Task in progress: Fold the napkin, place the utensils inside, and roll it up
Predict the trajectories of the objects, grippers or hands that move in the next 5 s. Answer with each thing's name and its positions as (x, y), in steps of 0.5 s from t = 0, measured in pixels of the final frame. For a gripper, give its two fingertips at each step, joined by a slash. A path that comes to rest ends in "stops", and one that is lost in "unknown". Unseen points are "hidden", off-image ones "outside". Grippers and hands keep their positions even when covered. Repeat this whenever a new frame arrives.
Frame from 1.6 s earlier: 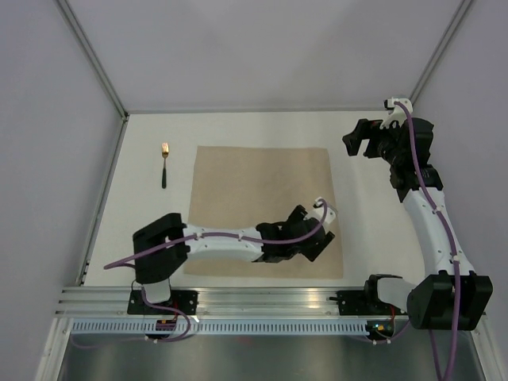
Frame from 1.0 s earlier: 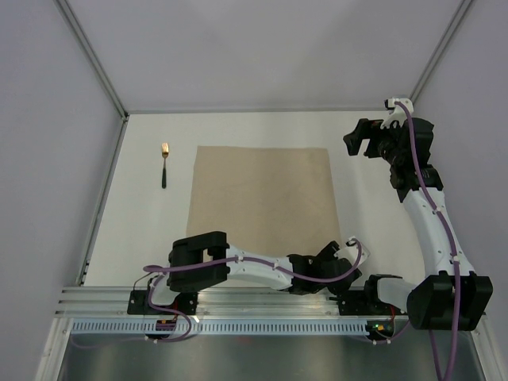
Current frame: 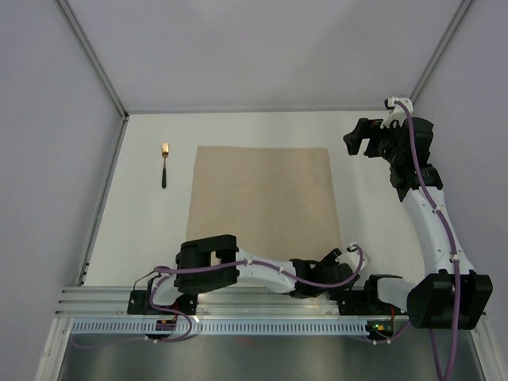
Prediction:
beige cloth napkin: (263, 211) (262, 211) (261, 210) (258, 208) (252, 203) (244, 196) (239, 192) (236, 189) (234, 186) stops
robot's left gripper: (333, 267)/(343, 280) (337, 270)/(338, 272) (332, 259)/(332, 259) (314, 229)/(314, 229) (273, 188)/(273, 188) (238, 169)/(238, 169) (224, 159)/(224, 159) (211, 149)/(211, 149) (207, 144)/(207, 144) (203, 143)/(203, 143) (203, 141)/(203, 141)
robot's right gripper: (346, 136)/(372, 134) (346, 137)/(372, 135) (345, 137)/(371, 135) (342, 140)/(367, 138) (337, 146)/(360, 143) (335, 148)/(358, 145) (334, 148)/(356, 146) stops

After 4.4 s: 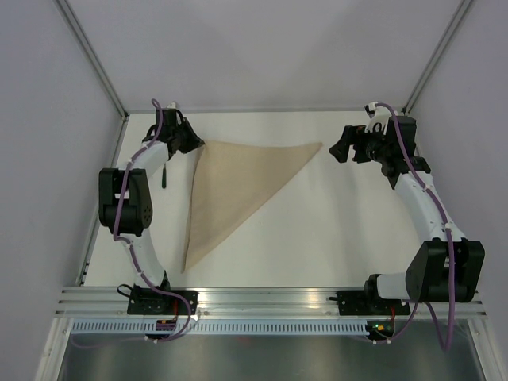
gold fork with dark handle: (164, 165) (164, 165) (164, 165) (164, 165) (164, 165) (164, 165) (164, 165) (164, 165) (164, 163) (175, 151) (224, 170)
robot's left gripper: (203, 143)/(203, 143) (203, 140)/(203, 140) (202, 141)/(202, 141) (199, 144)/(204, 142) (182, 150)/(193, 143) (155, 166)/(166, 159) (159, 177)/(169, 173) (163, 175)/(167, 174) (166, 174)/(167, 174) (177, 154)/(179, 153) (233, 176)/(234, 177)

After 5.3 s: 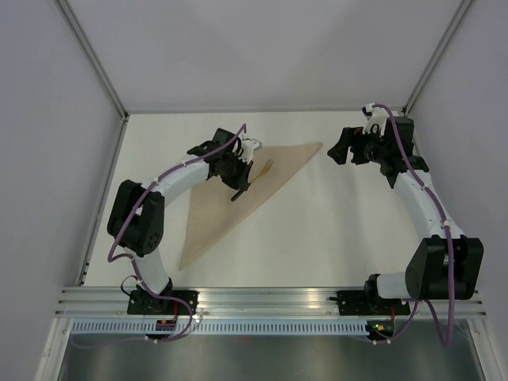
gold fork with dark handle: (252, 180) (256, 191) (256, 196) (256, 198) stops
robot's left gripper: (245, 188)/(246, 188) (249, 197)/(250, 198) (249, 203)/(250, 203) (250, 204)/(250, 205) (250, 204)/(250, 205) (249, 204)/(250, 205) (249, 205)/(250, 205) (249, 205)/(252, 207) (249, 196)/(255, 201) (248, 162)/(259, 169) (218, 126)/(237, 131)
robot's right gripper: (329, 152)/(350, 148) (329, 152)/(350, 148) (329, 152)/(351, 148) (329, 152)/(351, 148) (329, 152)/(351, 148) (329, 152)/(351, 148) (329, 152)/(351, 148) (329, 152)/(351, 148) (329, 152)/(351, 148) (329, 152)/(350, 149) (283, 173)/(302, 160)

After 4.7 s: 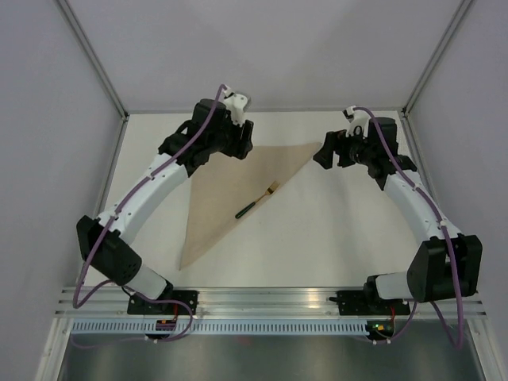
robot's left gripper: (237, 140)/(252, 147) (207, 128)/(227, 131) (187, 138)/(208, 139) (182, 141)/(204, 141) (181, 141)/(202, 141) (179, 142)/(201, 142) (179, 144)/(200, 144) stops
robot's right gripper: (315, 157)/(335, 151) (254, 198)/(269, 181) (215, 252)/(220, 231) (193, 267)/(194, 249) (182, 272)/(182, 254) (183, 275)/(182, 260) (183, 276)/(181, 263) (182, 271)/(182, 266) (182, 268)/(182, 267) (185, 265)/(184, 255) (186, 266)/(185, 256)

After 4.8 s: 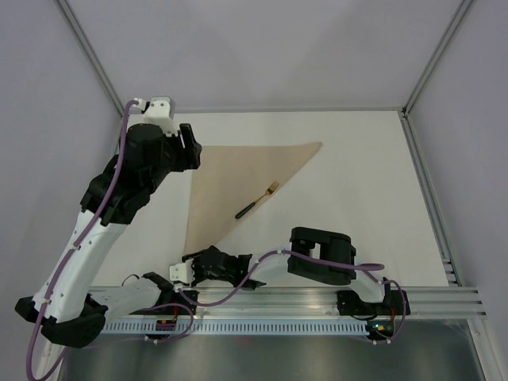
beige cloth napkin: (233, 187) (233, 187) (233, 187) (233, 186) (233, 184) (236, 180) (240, 177) (242, 175) stops
robot's left gripper: (179, 146)/(200, 146) (180, 148)/(201, 148) (180, 148)/(201, 148) (181, 149)/(202, 150) (181, 148)/(202, 148) (192, 143)/(213, 144) (206, 142)/(225, 143) (218, 151)/(237, 153) (225, 155)/(242, 156) (228, 159)/(245, 160) (228, 160)/(245, 161)
robot's right gripper: (186, 265)/(185, 255) (184, 266)/(183, 257) (184, 263)/(184, 260) (184, 255)/(184, 255) (190, 237)/(190, 237) (220, 194)/(220, 194) (250, 183)/(250, 183) (265, 179)/(265, 179) (271, 175)/(271, 175) (275, 173)/(275, 173) (275, 176)/(279, 172)

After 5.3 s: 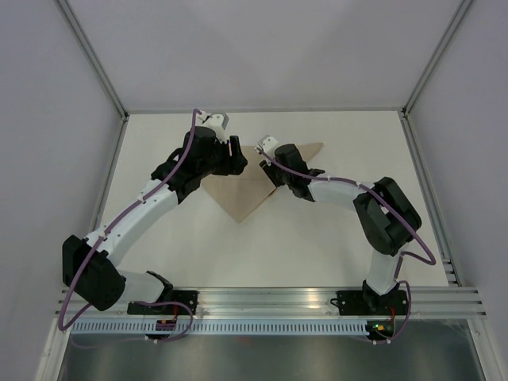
robot's left gripper: (229, 160)/(246, 161) (234, 164)/(250, 165) (240, 170)/(255, 171) (240, 178)/(255, 178) (241, 181)/(255, 181) (240, 183)/(255, 183) (239, 186)/(254, 187) (233, 179)/(248, 178) (216, 172)/(231, 170) (213, 175)/(229, 172) (212, 177)/(228, 174)
robot's right gripper: (272, 173)/(280, 166) (298, 146)/(310, 142) (316, 152)/(329, 153) (318, 145)/(328, 149) (317, 145)/(324, 148) (318, 146)/(319, 147) (308, 141)/(308, 141) (286, 131)/(286, 131) (254, 162)/(254, 162) (242, 191)/(242, 191) (239, 189)/(239, 189)

